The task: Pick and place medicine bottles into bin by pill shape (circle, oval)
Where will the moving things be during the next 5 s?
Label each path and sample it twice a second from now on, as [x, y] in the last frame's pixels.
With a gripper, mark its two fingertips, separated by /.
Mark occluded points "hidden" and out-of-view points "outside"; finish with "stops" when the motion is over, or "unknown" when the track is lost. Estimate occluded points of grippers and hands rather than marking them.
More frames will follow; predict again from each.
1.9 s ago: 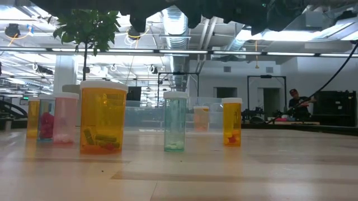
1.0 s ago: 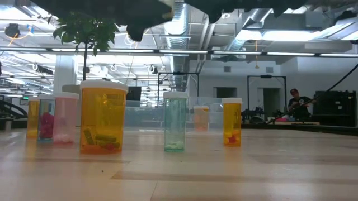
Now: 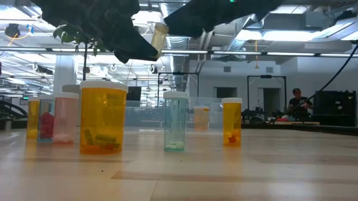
small pale yellow pill bottle: [158, 41] [158, 43] [158, 45] [158, 44] [158, 44] [158, 44] [157, 45] [156, 46] [156, 48] [161, 44] [175, 33]
robot's left gripper: [157, 57]/[156, 54] [156, 60]/[156, 57] [155, 61]/[155, 58] [155, 61]/[155, 58] [156, 60]/[155, 57] [156, 60]/[156, 57] [156, 61]/[155, 58] [154, 64]/[153, 61] [154, 63]/[154, 60] [154, 64]/[154, 60] [146, 63]/[147, 56]
robot's right gripper: [162, 24]/[161, 32] [158, 24]/[156, 34] [158, 26]/[157, 34] [159, 28]/[157, 34] [158, 29]/[157, 33] [159, 29]/[158, 36] [155, 41]/[154, 47] [153, 36]/[152, 42] [153, 37]/[153, 41] [154, 38]/[153, 42] [163, 28]/[162, 32]

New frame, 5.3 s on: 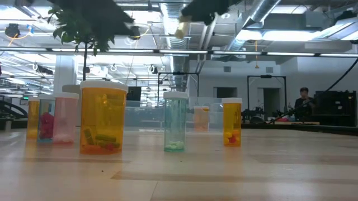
small pale yellow pill bottle: [183, 26] [184, 35] [185, 44] [173, 56] [162, 71] [158, 84] [157, 95] [153, 96] [153, 102] [154, 109] [155, 117]
robot's left gripper: [133, 31]/[132, 19] outside outside outside outside outside outside outside [94, 1]/outside stops
robot's right gripper: [183, 14]/[181, 19] [212, 23]/[210, 28] [191, 34]/[190, 38] [173, 48]/[172, 52] [157, 63]/[157, 67] [155, 72]/[157, 75] [152, 85]/[154, 87] [151, 87]/[154, 88] [142, 107]/[145, 107] [147, 111]/[150, 110] [149, 113]/[153, 112]

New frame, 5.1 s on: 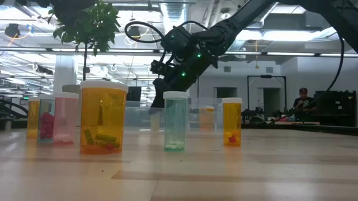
robot's left gripper: [95, 3]/outside [95, 4]/outside [93, 11]/outside [90, 18]/[79, 2] [93, 11]/outside outside outside outside outside outside outside
robot's right gripper: [149, 113]/[153, 112] [145, 104]/[150, 103] [176, 63]/[178, 65] [247, 49]/[245, 56] [237, 31]/[232, 44] [222, 18]/[215, 34] [188, 28]/[185, 43] [185, 6]/[178, 25] [255, 20]/[244, 35] [264, 61]/[253, 74] [244, 76]/[235, 85]

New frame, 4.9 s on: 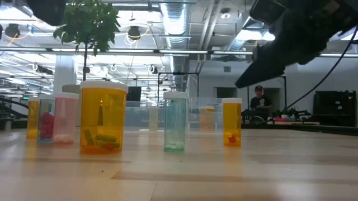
robot's left gripper: outside [68, 0]/outside [70, 6]/outside [70, 17]/outside [72, 6]/outside [72, 4]/outside outside outside outside [69, 9]/outside [68, 11]/outside
robot's right gripper: [246, 76]/[237, 86] [241, 78]/[233, 86] [237, 73]/[230, 82] [234, 69]/[227, 79] [209, 70]/[205, 76] [199, 39]/[196, 49] [195, 27]/[193, 41] [184, 15]/[183, 32] [165, 11]/[167, 28] [167, 14]/[168, 29] [165, 24]/[168, 36]

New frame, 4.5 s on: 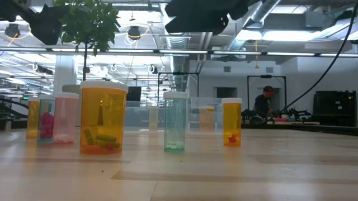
robot's left gripper: [69, 9]/outside [68, 11]/outside [75, 14]/outside [74, 13]/outside [71, 0]/outside [70, 1]/outside [69, 11]/outside [69, 8]/outside [69, 8]/outside [69, 7]/outside outside
robot's right gripper: [167, 14]/[168, 29] [165, 24]/[168, 36] [163, 28]/[167, 39] [159, 19]/[162, 30] [160, 20]/[163, 32] [158, 20]/[163, 34] [157, 21]/[162, 36] [159, 22]/[163, 37] [130, 39]/[139, 50] [135, 46]/[141, 54] [126, 10]/[134, 27]

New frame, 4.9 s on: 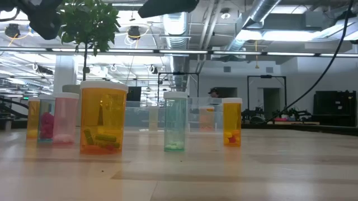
large amber pill bottle: [103, 117] [103, 117] [103, 117] [103, 117] [103, 117] [103, 117] [103, 117] [103, 117] [104, 105] [104, 84] [175, 21]
robot's left gripper: outside outside outside outside [66, 0]/outside stops
robot's right gripper: [136, 1]/[141, 17] [98, 38]/[112, 52] [96, 63]/[111, 73] [96, 63]/[111, 75] [89, 71]/[107, 82] [93, 79]/[110, 87] [91, 86]/[108, 93] [95, 90]/[109, 95] [99, 91]/[109, 95] [101, 59]/[109, 67] [175, 3]/[172, 13]

